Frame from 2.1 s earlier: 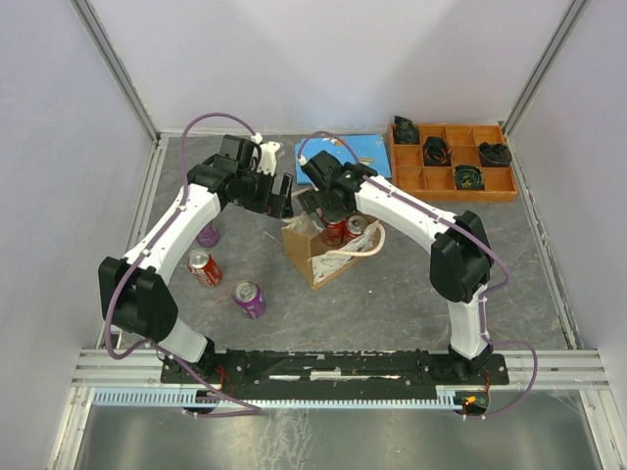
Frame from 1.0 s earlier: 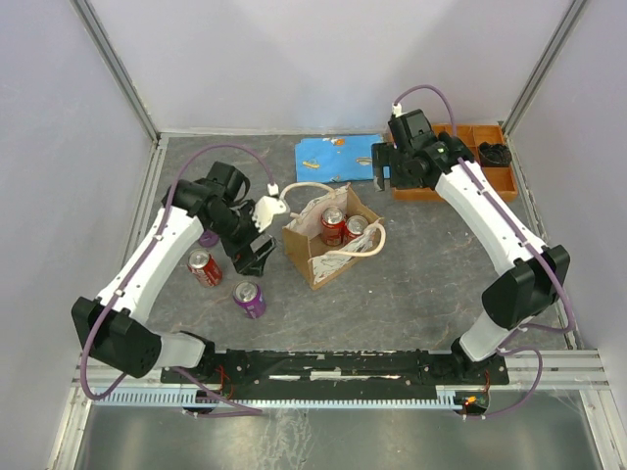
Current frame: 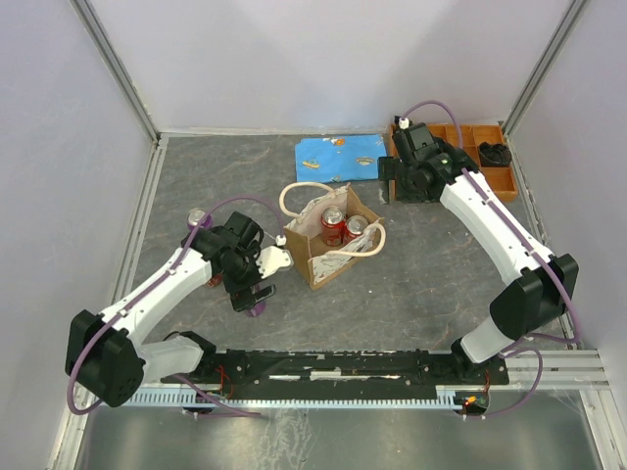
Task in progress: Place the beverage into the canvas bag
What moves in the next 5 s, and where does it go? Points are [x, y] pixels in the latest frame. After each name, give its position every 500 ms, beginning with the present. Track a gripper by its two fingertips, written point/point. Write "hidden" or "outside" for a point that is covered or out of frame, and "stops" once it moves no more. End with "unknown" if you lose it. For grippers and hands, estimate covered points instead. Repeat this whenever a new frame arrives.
purple soda can: [250, 299] [251, 289] [265, 194] [313, 206] [338, 225] [340, 233] [335, 240] stops
robot's left gripper: [240, 277]/[251, 307] [239, 266]/[251, 286] [232, 169]/[251, 185] [311, 198]/[322, 221] [329, 211]/[339, 234] [325, 220]/[334, 243] [319, 228]/[328, 251] [327, 235]/[336, 256] [330, 237]/[342, 258] [338, 230]/[351, 252] [320, 177]/[339, 198]
robot's right gripper: [386, 200]/[421, 199] [386, 200]/[421, 200] [387, 200]/[422, 199] [397, 197]/[433, 197] [411, 201]/[448, 201] [418, 208]/[455, 209] stops

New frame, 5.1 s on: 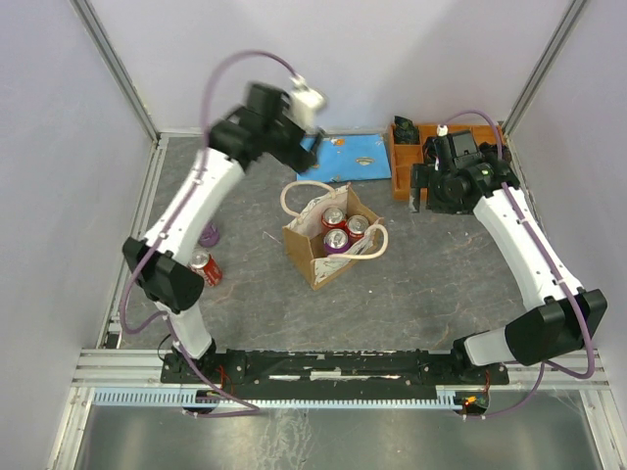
purple soda can: [203, 228] [203, 228] [203, 228] [203, 228] [218, 206] [263, 132] [313, 169] [313, 222] [309, 227] [309, 230] [312, 235]
robot's left gripper: [293, 146]/[317, 164] [204, 202]/[236, 207] [181, 210]/[213, 212] [191, 224]/[216, 225] [198, 216]/[220, 218] [242, 126]/[265, 133] [309, 175]/[326, 188] [301, 213]/[315, 228] [293, 212]/[306, 229] [299, 218]/[311, 236] [300, 222]/[312, 240]
robot's right gripper: [414, 209]/[449, 211] [404, 208]/[438, 210] [396, 209]/[429, 211] [395, 209]/[428, 212] [395, 208]/[428, 212] [395, 209]/[427, 213] [398, 212]/[430, 216] [398, 212]/[430, 216] [399, 215]/[432, 219] stops

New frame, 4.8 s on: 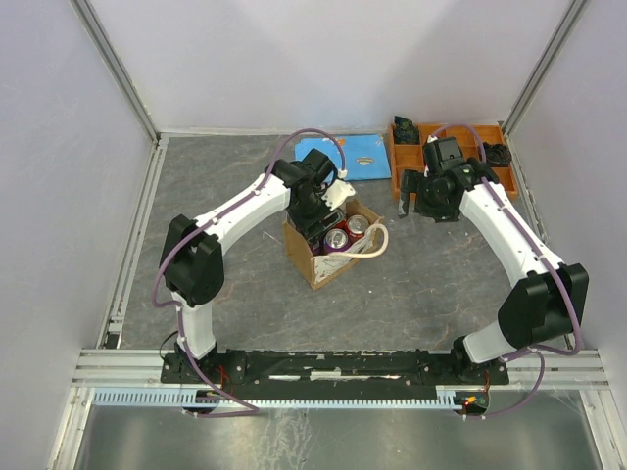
red cola can: hidden hidden hidden [205, 267] [205, 267] [205, 267] [202, 268] [203, 271] [204, 273] [205, 253] [267, 192]
robot's left gripper: [301, 223]/[313, 241] [300, 224]/[312, 242] [296, 218]/[314, 241] [294, 195]/[317, 219] [205, 184]/[238, 194] [193, 250]/[223, 262] [186, 252]/[217, 262] [196, 242]/[225, 253] [186, 261]/[216, 270] [189, 262]/[211, 270] [215, 135]/[239, 143]

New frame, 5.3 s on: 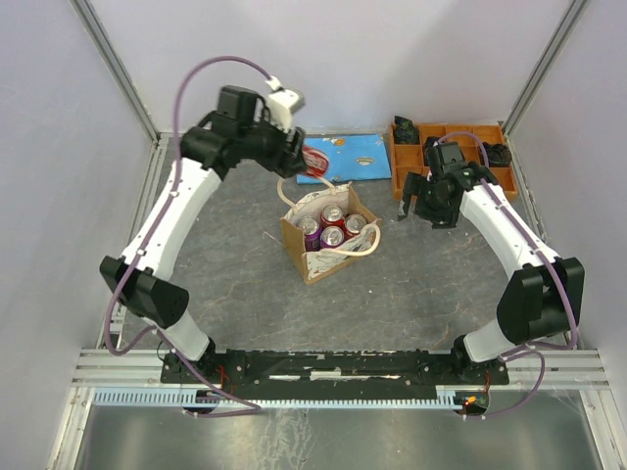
red cola can: [308, 159] [319, 200] [310, 234] [305, 239] [307, 241] [310, 242] [311, 245] [312, 249] stops
robot's left gripper: [285, 153]/[305, 165] [301, 205]/[317, 220] [292, 220]/[305, 239] [290, 224]/[300, 245] [293, 228]/[302, 249] [296, 233]/[304, 253] [298, 236]/[306, 255] [299, 240]/[307, 259] [299, 237]/[310, 263] [296, 235]/[308, 261] [297, 223]/[310, 250]
robot's right gripper: [400, 218]/[431, 225] [403, 225]/[435, 233] [404, 231]/[436, 240] stops

